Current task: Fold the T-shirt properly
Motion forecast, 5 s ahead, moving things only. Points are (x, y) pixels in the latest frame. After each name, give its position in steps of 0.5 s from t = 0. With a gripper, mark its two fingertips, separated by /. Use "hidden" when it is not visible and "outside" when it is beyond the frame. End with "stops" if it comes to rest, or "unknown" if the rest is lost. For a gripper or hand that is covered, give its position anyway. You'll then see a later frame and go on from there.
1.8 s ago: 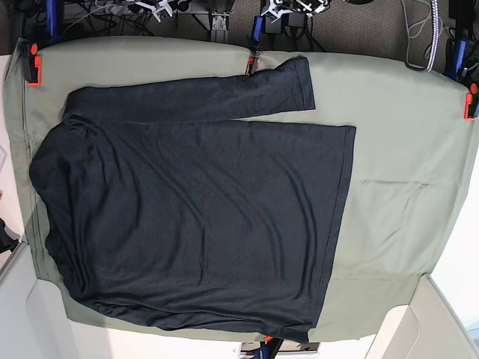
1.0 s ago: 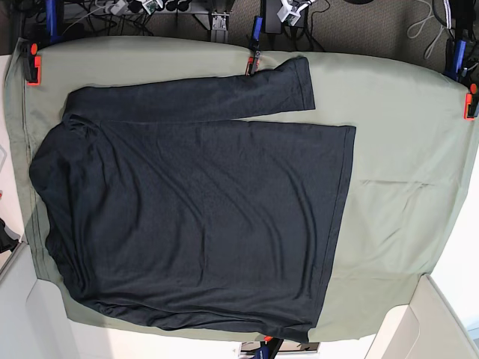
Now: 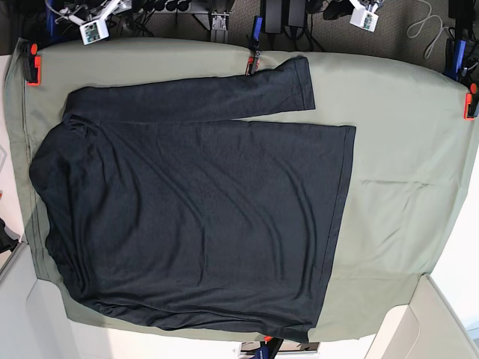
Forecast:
robot's left gripper: (318, 17)/(302, 10) (357, 41)/(336, 29) (357, 64)/(335, 51) (332, 81)/(307, 65) (303, 75)/(280, 59) (290, 84)/(267, 68) (283, 75)/(280, 73) (327, 85)/(325, 84) (329, 85)/(326, 83) (328, 83)/(326, 81) (378, 112)/(376, 110)
robot's right gripper: (120, 34)/(100, 40) (70, 110)/(39, 112) (63, 114)/(35, 111) (65, 114)/(37, 111) (65, 112)/(37, 110) (65, 112)/(37, 109) (51, 111)/(51, 110) (32, 121)/(32, 121) (73, 117)/(45, 117) (80, 124)/(54, 120) (74, 130)/(52, 126)

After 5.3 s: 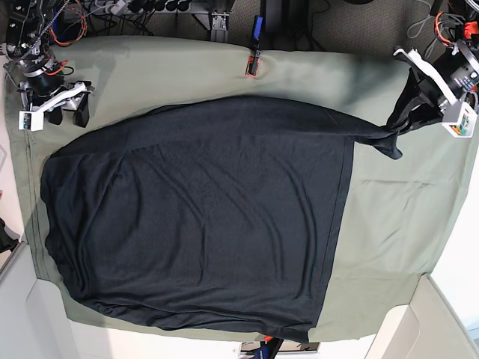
dark long-sleeved T-shirt: (201, 212) (201, 214) (201, 213) (195, 217) (195, 220) (195, 221) (195, 221) (195, 221) (194, 221) (192, 221) (192, 224)
robot's left gripper: (383, 128)/(381, 126) (385, 136)/(382, 133) (384, 132)/(382, 130) (387, 148)/(384, 146) (368, 177)/(366, 175) (345, 158)/(327, 143) (370, 142)/(354, 134) (353, 147)/(335, 141) (332, 142)/(316, 138) (330, 139)/(327, 138) (352, 143)/(349, 141)
robot's right gripper: (71, 130)/(49, 126) (63, 156)/(43, 150) (53, 161)/(52, 161) (17, 161)/(17, 161) (25, 188)/(25, 187) (28, 179)/(28, 179) (42, 173)/(30, 164) (42, 172)/(31, 163) (43, 173)/(32, 164) (40, 170)/(37, 167) (25, 180)/(25, 179)

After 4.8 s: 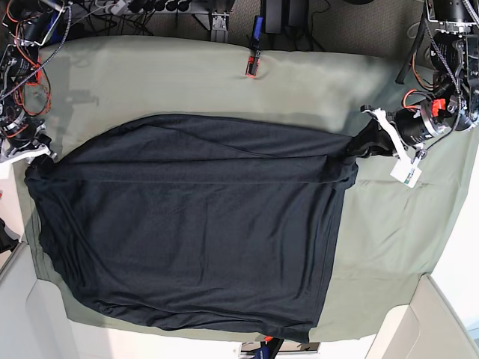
dark long-sleeved T-shirt: (192, 221) (191, 228) (194, 248) (192, 252) stops
robot's left gripper: (346, 149)/(343, 147) (354, 149)/(351, 147) (370, 197)/(367, 195) (347, 227)/(345, 225) (326, 210)/(310, 204) (334, 199)/(323, 193) (307, 174)/(296, 168) (324, 189)/(311, 185) (321, 185)/(308, 184) (318, 184)/(306, 183) (316, 183)/(304, 182)
robot's right gripper: (38, 175)/(38, 174) (20, 188)/(20, 188) (31, 220)/(30, 220) (36, 229)/(35, 228) (48, 233)/(33, 219) (36, 222)/(20, 208) (45, 196)/(30, 181) (51, 216)/(37, 200) (41, 221)/(24, 207) (58, 203)/(42, 189) (58, 215)/(42, 200)

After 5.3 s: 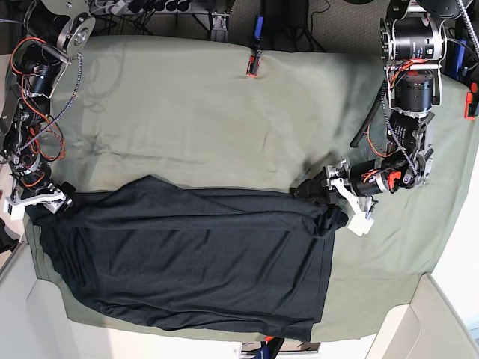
dark long-sleeved T-shirt: (190, 255) (190, 256) (190, 257) (190, 254) (193, 237) (202, 205) (206, 187) (207, 180) (208, 174) stops
robot's left gripper: (312, 192)/(297, 191) (330, 213)/(314, 215) (325, 221)/(312, 222) (320, 219)/(318, 219) (345, 175)/(343, 174) (368, 118)/(366, 116) (383, 92)/(382, 91) (382, 98)/(370, 88) (380, 94)/(366, 80) (393, 149)/(378, 135) (387, 161)/(372, 149)
robot's right gripper: (61, 218)/(45, 203) (62, 214)/(46, 200) (59, 213)/(47, 202) (56, 209)/(56, 209) (28, 182)/(28, 182) (27, 139)/(27, 139) (30, 106)/(30, 106) (28, 106)/(24, 106) (23, 116)/(5, 115) outside (41, 218)/(25, 211)

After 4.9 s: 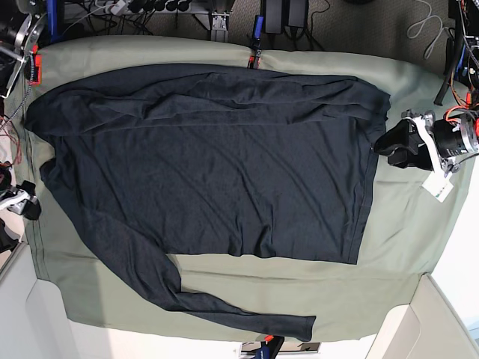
dark long-sleeved T-shirt: (208, 174) (208, 174) (208, 174) (208, 174) (208, 174) (208, 174) (209, 174) (210, 174) (210, 174) (207, 170) (202, 162)
robot's left gripper: (385, 159)/(371, 146) (396, 159)/(381, 149) (398, 213)/(384, 210) (369, 229)/(353, 231) (337, 224)/(322, 225) (360, 230)/(355, 230) (368, 221)/(364, 220) (371, 222)/(354, 221) (345, 220)/(343, 220) (334, 204)/(333, 204) (353, 164)/(347, 159)
robot's right gripper: (26, 218)/(11, 209) (76, 209)/(59, 205) (76, 208)/(59, 203) (76, 208)/(59, 204) (76, 208)/(59, 203) (67, 210)/(66, 210) (67, 214)/(67, 214) (67, 198)/(66, 198) (67, 197)/(67, 197) (67, 195)/(67, 195) (52, 189)/(51, 189)

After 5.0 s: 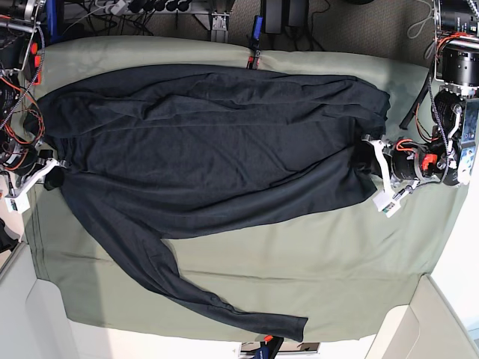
dark long-sleeved T-shirt: (202, 162) (202, 162) (202, 162) (204, 162) (207, 164) (198, 159) (195, 153) (192, 147) stops
robot's left gripper: (353, 164)/(347, 159) (366, 207)/(349, 196) (370, 210)/(352, 199) (357, 195)/(355, 194) (367, 232)/(366, 230) (347, 162)/(345, 160) (352, 134)/(351, 132) (363, 133)/(357, 123) (349, 136)/(340, 123) (351, 136)/(340, 121) (372, 155)/(358, 138)
robot's right gripper: (52, 189)/(51, 189) (54, 187)/(53, 187) (53, 189)/(53, 189) (53, 189)/(53, 189) (53, 189)/(53, 189) (53, 188)/(53, 188) (39, 192)/(39, 192) (22, 162)/(21, 162) (17, 207)/(1, 201) (84, 229)/(64, 228) (85, 214)/(85, 214)

